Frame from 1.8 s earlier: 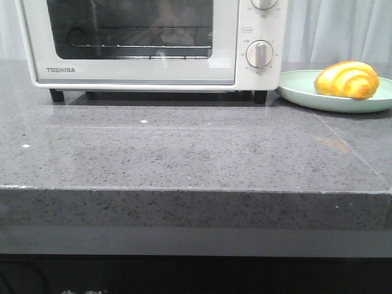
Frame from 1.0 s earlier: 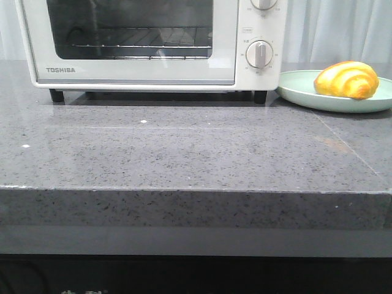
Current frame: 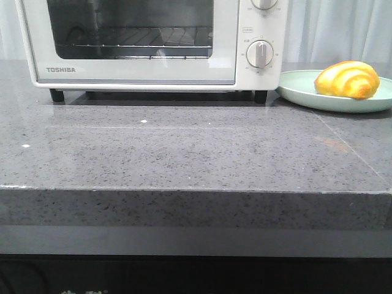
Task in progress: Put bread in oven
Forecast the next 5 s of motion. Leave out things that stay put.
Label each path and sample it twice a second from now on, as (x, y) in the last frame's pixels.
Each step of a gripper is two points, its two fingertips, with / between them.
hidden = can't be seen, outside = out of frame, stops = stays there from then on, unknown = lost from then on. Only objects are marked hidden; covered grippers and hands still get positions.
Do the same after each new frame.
white toaster oven door with glass window: (130, 36) (130, 36) (130, 36) (128, 37) (125, 66) (126, 105) stops
golden croissant: (347, 80) (347, 80) (347, 80) (347, 80) (347, 80) (347, 80) (347, 80) (347, 80) (347, 80) (346, 77) (324, 56)
robot's right gripper: outside outside outside outside outside outside outside (381, 36)/outside (344, 63)/(383, 80) (346, 66)/(372, 79) (364, 7)/outside

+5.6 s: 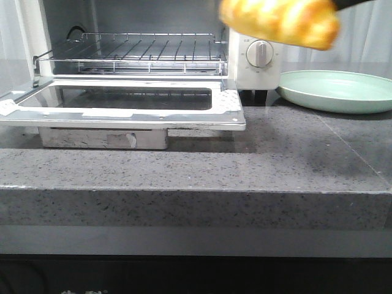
golden croissant: (281, 17) (176, 26) (149, 31) (150, 33) (150, 36) stops
robot's right gripper: outside/(321, 1) outside/(194, 19) (138, 11)/(163, 28) outside/(170, 26) outside outside outside stops

